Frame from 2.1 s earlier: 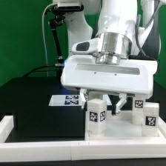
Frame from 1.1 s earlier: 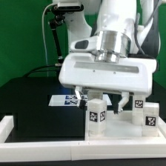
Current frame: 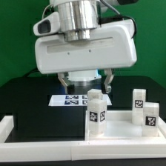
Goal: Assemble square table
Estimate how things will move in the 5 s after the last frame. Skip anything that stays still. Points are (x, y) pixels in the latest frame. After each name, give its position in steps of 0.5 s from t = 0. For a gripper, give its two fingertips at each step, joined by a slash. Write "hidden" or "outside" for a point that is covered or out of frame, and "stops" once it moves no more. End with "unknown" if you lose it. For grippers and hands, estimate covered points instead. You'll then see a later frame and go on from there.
white table leg with tags: (97, 118) (97, 118) (97, 118) (99, 118) (102, 119) (101, 119) (101, 119) (100, 119) (99, 120) (102, 120) (101, 120)
gripper: (73, 93)/(103, 92) (83, 109)/(112, 110) (90, 111)/(103, 112) (93, 111)/(101, 113) (101, 111)/(102, 115) (98, 111)/(119, 115) (88, 115)/(119, 116) (97, 116)/(110, 117) (99, 115)/(105, 118) (99, 115)/(102, 119) (91, 113)/(116, 118)

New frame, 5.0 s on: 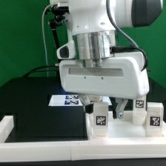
gripper: (91, 113)/(116, 118) (85, 116)/(116, 115) (93, 116)/(107, 116) (94, 115)/(103, 118) (101, 115)/(101, 119) (99, 112)/(114, 119) (90, 115)/(117, 119) (88, 116)/(118, 117) (95, 116)/(107, 118) (99, 114)/(103, 118) (100, 115)/(98, 120)

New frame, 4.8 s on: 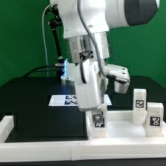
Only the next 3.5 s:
gripper: (100, 115)/(99, 120) (101, 114)/(103, 122) (94, 114)/(114, 121) (89, 118)/(120, 120) (95, 119)/(109, 120) (96, 118)/(105, 121) (100, 118)/(100, 123) (102, 117)/(98, 124)

